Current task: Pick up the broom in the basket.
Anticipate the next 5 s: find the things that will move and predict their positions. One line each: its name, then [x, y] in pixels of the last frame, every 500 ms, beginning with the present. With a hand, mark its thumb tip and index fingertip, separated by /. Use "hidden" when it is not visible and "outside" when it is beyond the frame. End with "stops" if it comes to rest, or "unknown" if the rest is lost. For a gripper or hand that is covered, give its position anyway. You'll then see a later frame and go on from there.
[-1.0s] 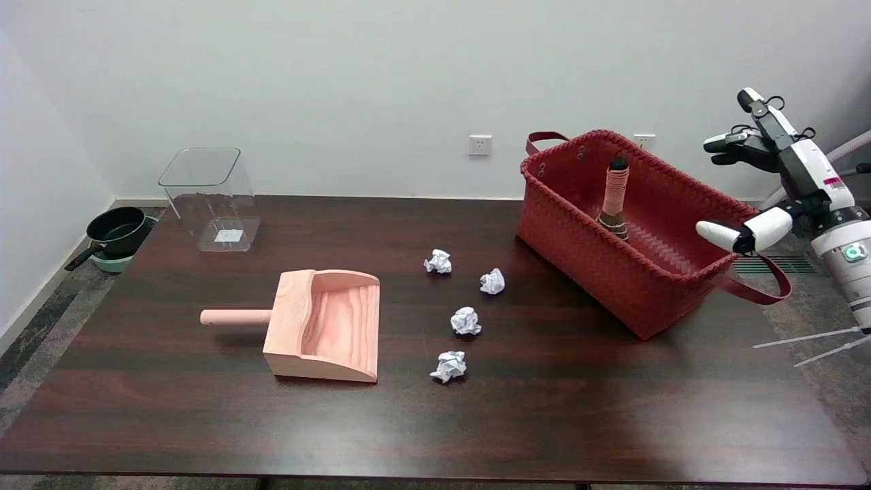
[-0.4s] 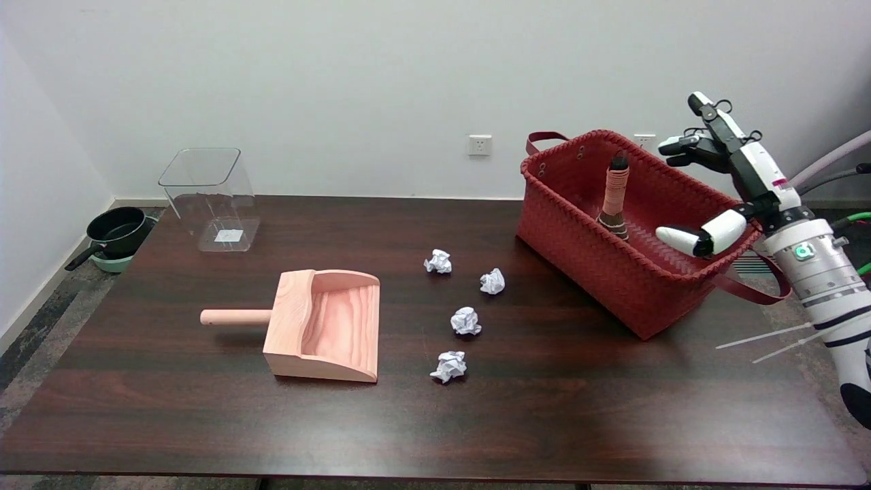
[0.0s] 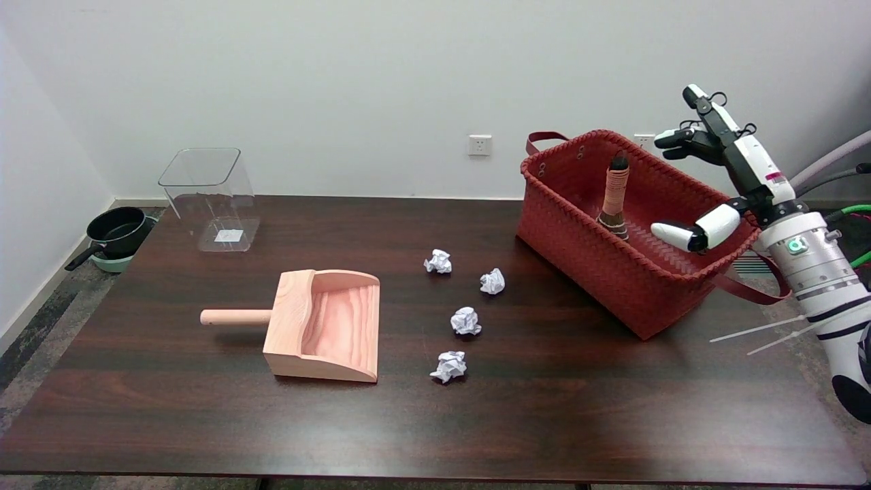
white and black five-fingered robot hand: [652, 229]/[687, 88] [655, 225]/[691, 84] [670, 230]/[700, 95] [697, 210]/[707, 136] [704, 216]/[718, 117] [668, 230]/[694, 109] [630, 224]/[644, 111] [610, 219]/[623, 117] [589, 215]/[603, 122] [575, 210]/[588, 127] [583, 210]/[594, 133]

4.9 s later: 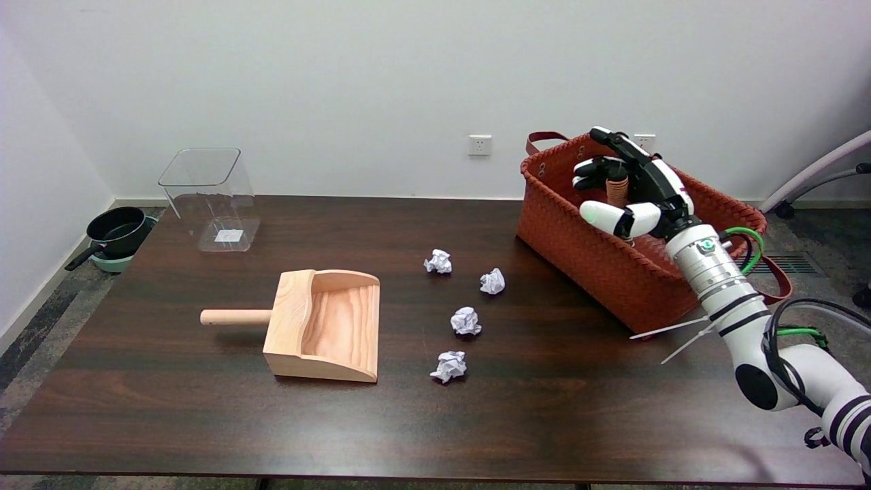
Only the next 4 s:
small straw broom with wrapped handle: [612, 237] [614, 241] [640, 248] [644, 236] [645, 203] [653, 156] [646, 117] [617, 99] [582, 103]
white and black five-fingered robot hand: [581, 208]/[592, 131] [592, 215]/[603, 142] [600, 192]/[619, 178] [609, 176]/[626, 171] [613, 140]/[631, 132] [625, 83]/[638, 80] [616, 31]/[626, 36] [590, 0]/[598, 13] [563, 0]/[570, 15]

